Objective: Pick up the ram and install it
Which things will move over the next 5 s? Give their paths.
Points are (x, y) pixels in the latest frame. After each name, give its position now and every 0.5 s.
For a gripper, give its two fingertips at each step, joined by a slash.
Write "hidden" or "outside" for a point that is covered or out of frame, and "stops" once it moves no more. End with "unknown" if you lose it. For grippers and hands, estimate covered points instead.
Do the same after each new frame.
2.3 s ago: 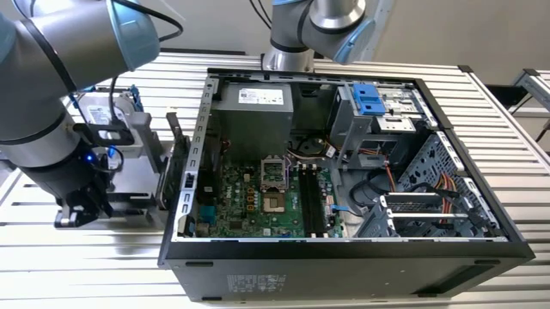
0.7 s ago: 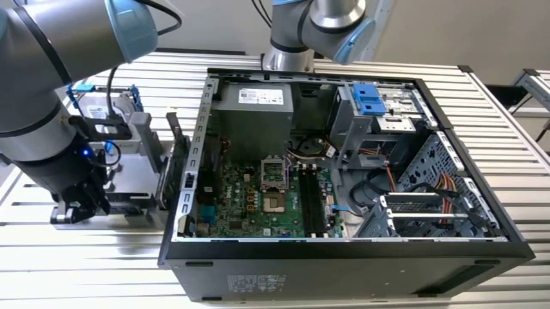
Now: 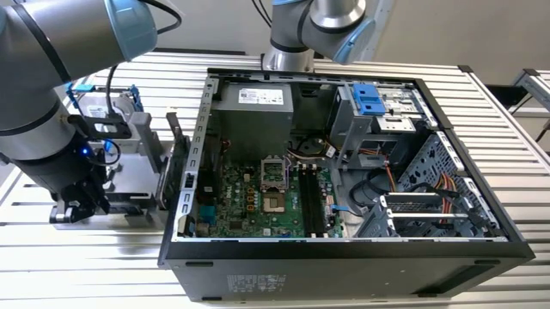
RAM stick: (99, 209) (98, 209) (98, 209) (97, 207) (96, 206) (95, 205) (94, 205) (93, 203) (92, 202) stops
gripper: (103, 211)/(103, 211) (102, 210)/(102, 210) (102, 209)/(102, 209) (101, 209)/(101, 209) (100, 207)/(100, 207) (100, 207)/(100, 207) (99, 206)/(99, 206) (98, 204)/(98, 204) stops

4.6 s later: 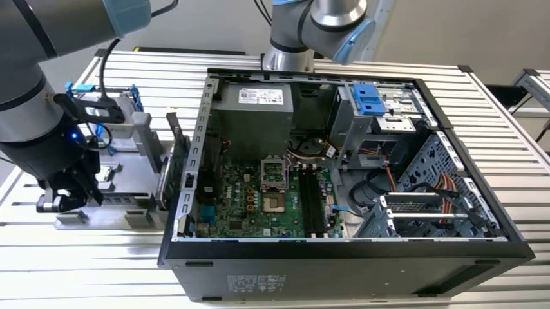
RAM stick: (90, 201) (90, 200) (89, 198) (88, 197) (86, 196) (85, 195) (84, 194) (82, 192) (81, 190) (80, 188) (78, 187)
gripper: (96, 202)/(96, 202) (95, 201)/(95, 201) (94, 200)/(94, 200) (94, 199)/(94, 199) (93, 197)/(93, 197) (92, 196)/(92, 196) (91, 194)/(91, 194) (89, 193)/(89, 193) (88, 191)/(88, 191) stops

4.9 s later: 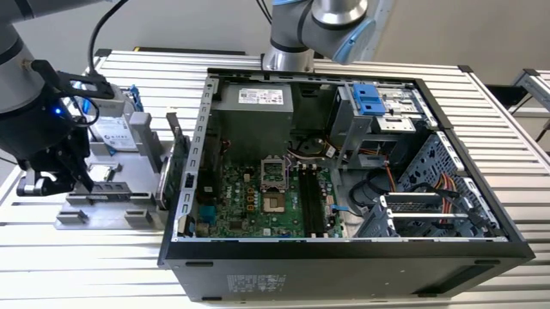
RAM stick: (78, 187) (77, 186) (76, 184) (74, 182) (72, 179) (70, 176) (69, 174) (67, 171) (65, 169) (63, 166) (62, 164)
gripper: (86, 188)/(86, 188) (85, 187)/(85, 187) (84, 185)/(84, 185) (82, 183)/(82, 183) (80, 181)/(80, 181) (78, 178)/(78, 178) (76, 176)/(76, 176) (74, 173)/(74, 173) (72, 170)/(72, 170) (70, 168)/(70, 168) (68, 165)/(68, 165)

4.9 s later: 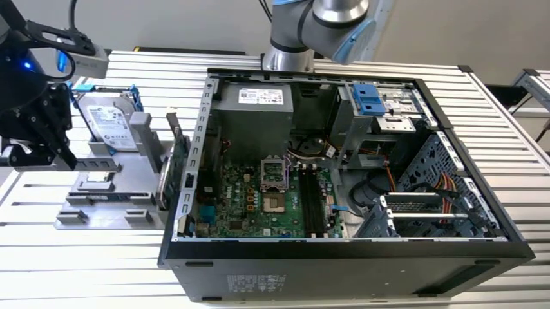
RAM stick: (62, 164) (60, 162) (59, 160) (57, 157) (55, 155) (54, 153) (52, 150) (50, 148) (48, 145) stops
gripper: (69, 166)/(69, 166) (67, 163)/(67, 163) (65, 161)/(65, 161) (63, 159)/(63, 159) (62, 156)/(62, 156) (60, 154)/(60, 154) (58, 152)/(58, 152) (56, 149)/(56, 149) (54, 146)/(54, 146) stops

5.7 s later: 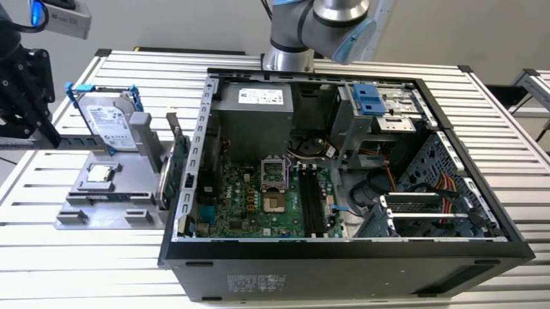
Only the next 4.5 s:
RAM stick: (46, 142) (48, 142) (53, 142) (59, 142) (65, 142) (71, 142) (77, 142) (83, 142) (88, 142) (93, 142)
gripper: (52, 143)/(52, 143) (55, 143)/(55, 143) (59, 143)/(59, 143) (65, 143)/(65, 143) (71, 143)/(71, 143) (77, 144)/(77, 144) (82, 144)/(82, 144) (88, 144)/(88, 144) (94, 144)/(94, 144) (100, 144)/(100, 144)

